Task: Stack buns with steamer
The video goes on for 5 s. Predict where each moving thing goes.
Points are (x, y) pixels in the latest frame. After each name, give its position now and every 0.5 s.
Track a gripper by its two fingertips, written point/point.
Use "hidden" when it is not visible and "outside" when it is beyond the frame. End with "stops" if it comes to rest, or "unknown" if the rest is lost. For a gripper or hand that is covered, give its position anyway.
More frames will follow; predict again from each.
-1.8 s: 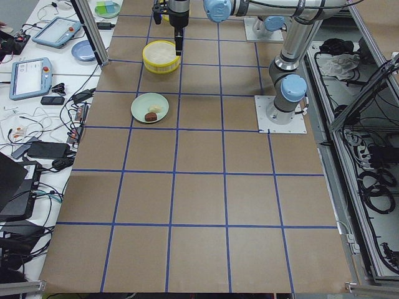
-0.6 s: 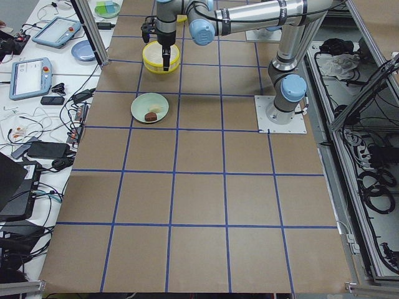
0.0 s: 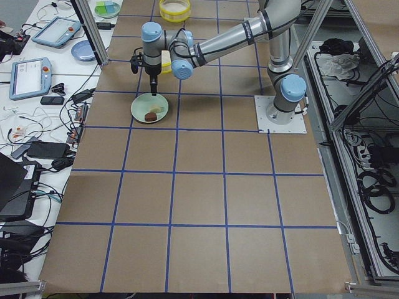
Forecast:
pale cream bun: (155, 108) (155, 108) (155, 108) (153, 95) (148, 70) (149, 58) (155, 59) (156, 60) hidden hidden hidden
yellow steamer tier: (175, 10) (175, 10) (175, 10) (175, 10) (175, 10) (175, 9) (177, 7) (174, 5) (169, 16) (163, 29) (162, 36)
robot's left gripper: (155, 95)/(155, 82) (155, 109)/(154, 96) (156, 113)/(154, 102) (151, 105)/(151, 103) (144, 74)/(143, 72) (151, 55)/(150, 53) (158, 59)/(155, 53) (160, 58)/(154, 45) (152, 67)/(150, 53) (147, 94)/(152, 83) (142, 112)/(151, 103)
robot's right gripper: outside outside outside outside (174, 1)/outside (174, 1)/outside outside outside outside (168, 21)/(168, 21) (167, 34)/(167, 33)

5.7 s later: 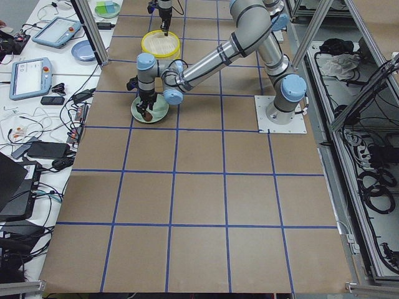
brown bun: (147, 115) (144, 110) (142, 98) (142, 68) (150, 50) (154, 49) stops
robot's left gripper: (144, 117)/(151, 109) (144, 114)/(146, 112) (138, 98)/(139, 96) (140, 68)/(140, 67) (148, 49)/(148, 47) (153, 45)/(152, 43) (155, 49)/(149, 38) (155, 53)/(151, 38) (158, 62)/(158, 49) (168, 64)/(168, 51) (172, 65)/(172, 52)
robot's right gripper: (167, 36)/(167, 36) (166, 36)/(166, 36) (166, 37)/(166, 36) (161, 35)/(164, 30) (164, 11)/(167, 4) outside outside outside outside outside outside

